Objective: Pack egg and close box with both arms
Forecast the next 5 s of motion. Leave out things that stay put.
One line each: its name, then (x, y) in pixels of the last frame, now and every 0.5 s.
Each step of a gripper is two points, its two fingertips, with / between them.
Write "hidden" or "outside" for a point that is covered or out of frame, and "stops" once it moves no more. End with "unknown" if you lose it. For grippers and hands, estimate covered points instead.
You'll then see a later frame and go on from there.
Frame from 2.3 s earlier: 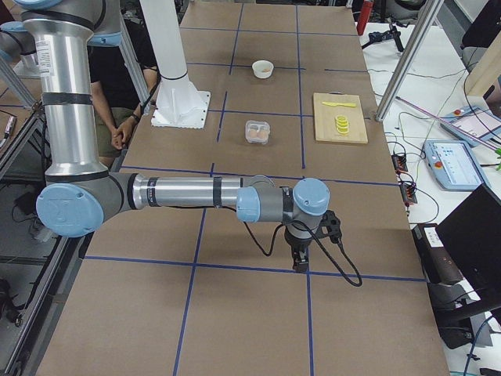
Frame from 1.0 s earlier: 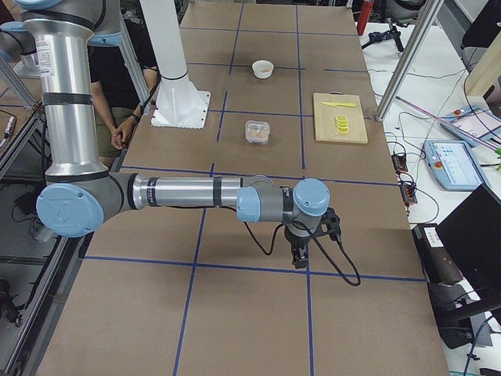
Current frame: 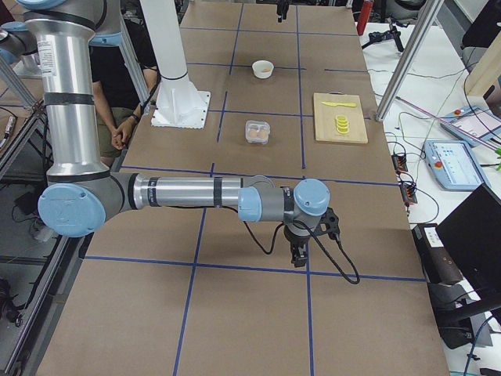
robot's left gripper: (282, 24)/(278, 26) (267, 47)/(268, 49) (260, 61)/(265, 64) (261, 66)/(266, 69) (261, 68)/(265, 71) (261, 69)/(264, 72) stops

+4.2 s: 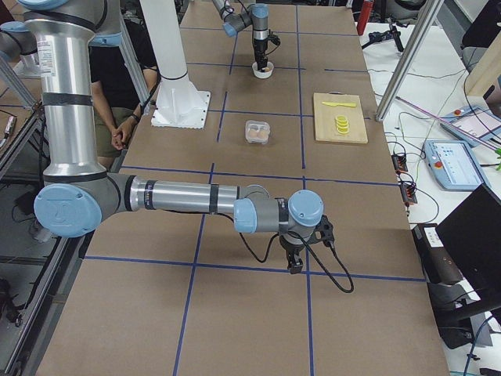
brown egg: (265, 70) (265, 70) (265, 70) (265, 69) (266, 70) (267, 79) (269, 89) (268, 99) (264, 110) (261, 121) (261, 125)
robot's left gripper: (259, 73)/(262, 76) (260, 72)/(264, 75) (261, 71)/(265, 75) (262, 71)/(265, 74) (263, 70)/(266, 73) (263, 64)/(265, 67) (269, 80)/(271, 82) (264, 107)/(266, 110) (258, 121)/(260, 124) stops

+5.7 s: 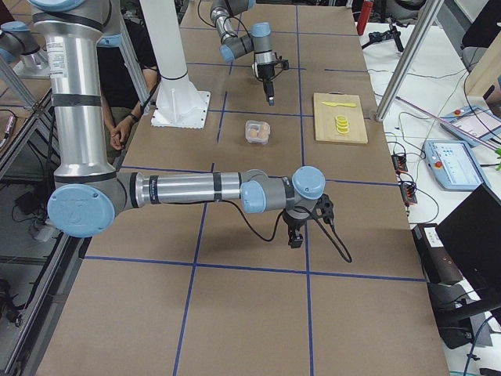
robot's left gripper: (269, 104)/(271, 107) (282, 74)/(282, 76) (294, 54)/(293, 57) (298, 50)/(297, 54) (296, 45)/(293, 49) (299, 26)/(293, 32) (301, 1)/(295, 8) outside outside/(282, 1) outside outside
robot's right gripper: (286, 219)/(291, 244) (281, 177)/(282, 198) (268, 144)/(266, 161) (266, 106)/(262, 121) (277, 107)/(272, 123) (286, 148)/(284, 167) (302, 207)/(304, 233) (305, 244)/(310, 274) (304, 246)/(309, 276) (302, 245)/(307, 275) (302, 243)/(306, 273)

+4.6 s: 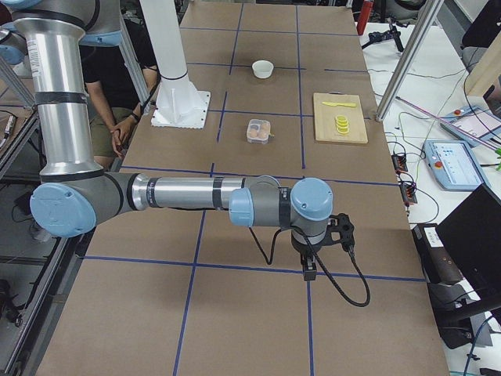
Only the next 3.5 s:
robot's right gripper: (303, 244)/(307, 274) (300, 244)/(304, 274) (283, 241)/(287, 270) (271, 243)/(273, 272) (273, 234)/(276, 261) (277, 226)/(282, 252) stops

